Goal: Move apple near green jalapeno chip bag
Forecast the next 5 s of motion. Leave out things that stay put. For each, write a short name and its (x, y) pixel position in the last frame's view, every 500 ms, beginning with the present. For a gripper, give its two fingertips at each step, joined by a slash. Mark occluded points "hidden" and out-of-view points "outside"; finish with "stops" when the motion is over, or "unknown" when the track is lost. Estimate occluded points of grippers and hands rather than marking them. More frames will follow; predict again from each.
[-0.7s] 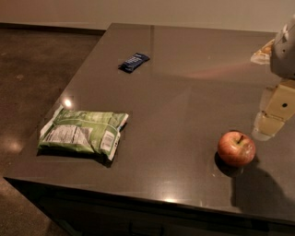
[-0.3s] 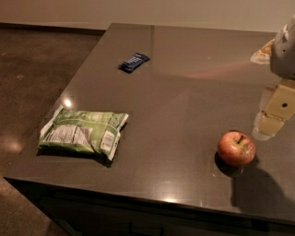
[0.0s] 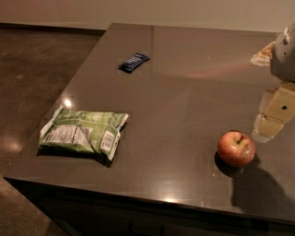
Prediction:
red apple: (236, 149) (236, 149) (236, 149) (236, 149) (236, 149) (236, 146) (233, 141) (223, 139) (198, 135) (171, 130) (158, 127)
robot gripper: (252, 62)/(259, 139) (245, 76)/(253, 150) (239, 88)/(249, 159) (232, 97)/(247, 168) (226, 106)/(244, 175) (222, 119)/(234, 166) (220, 124)/(228, 159) (210, 121)/(217, 157) (186, 117)/(191, 153) (160, 112)/(164, 148) (147, 110)/(150, 145)

